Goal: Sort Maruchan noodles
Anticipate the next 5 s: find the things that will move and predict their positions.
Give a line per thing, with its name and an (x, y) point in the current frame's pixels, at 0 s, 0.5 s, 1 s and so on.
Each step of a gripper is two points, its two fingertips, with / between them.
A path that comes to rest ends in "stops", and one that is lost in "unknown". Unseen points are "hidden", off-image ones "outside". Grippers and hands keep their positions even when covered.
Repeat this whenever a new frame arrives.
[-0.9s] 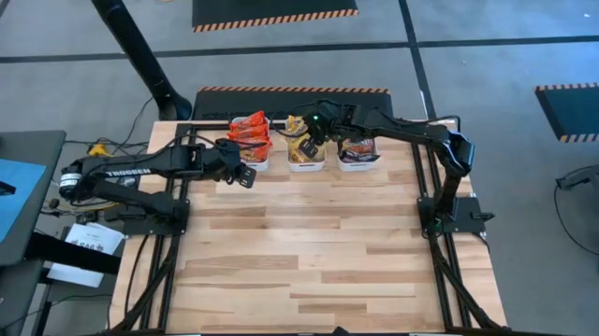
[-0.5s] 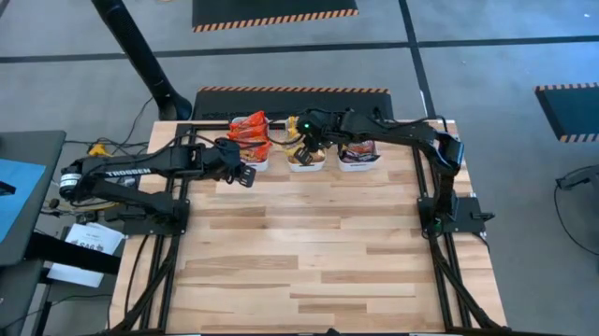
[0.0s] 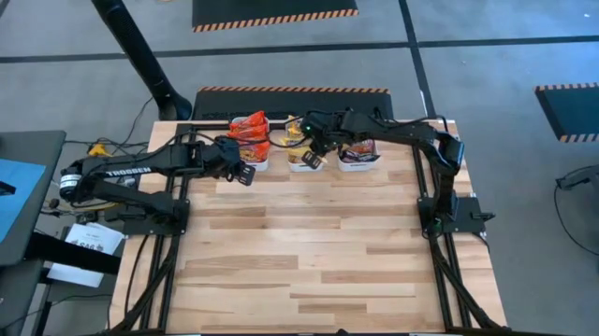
robot's left gripper: (241, 162)/(246, 164) (241, 162)/(246, 165) (242, 162)/(247, 165) (242, 162)/(247, 165) (242, 162)/(247, 165) (242, 162)/(247, 165) (243, 166)/(248, 169) (231, 159)/(234, 163) (227, 169)/(228, 175) (223, 179)/(223, 185) (235, 195)/(235, 201)
robot's right gripper: (313, 148)/(315, 145) (316, 154)/(319, 151) (309, 159)/(312, 156) (312, 164)/(315, 161) (303, 143)/(306, 139) (308, 146)/(312, 142) (309, 146)/(312, 143) (297, 146)/(300, 142) (283, 155)/(286, 151) (273, 161)/(276, 157) (276, 167)/(279, 163)

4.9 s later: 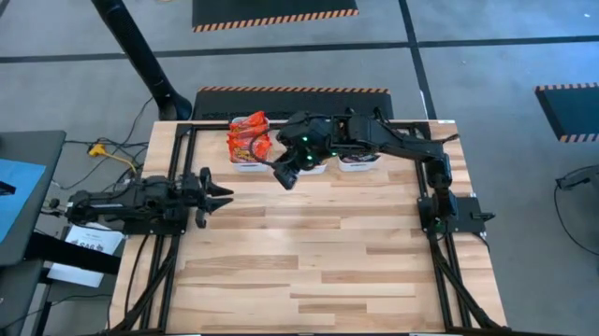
robot's right gripper: (271, 166)/(275, 161) (317, 138)/(320, 132) (390, 129)/(394, 122) (387, 159)/(389, 154) (378, 190)/(378, 185) (382, 197)/(381, 191) (376, 201)/(376, 196) stops

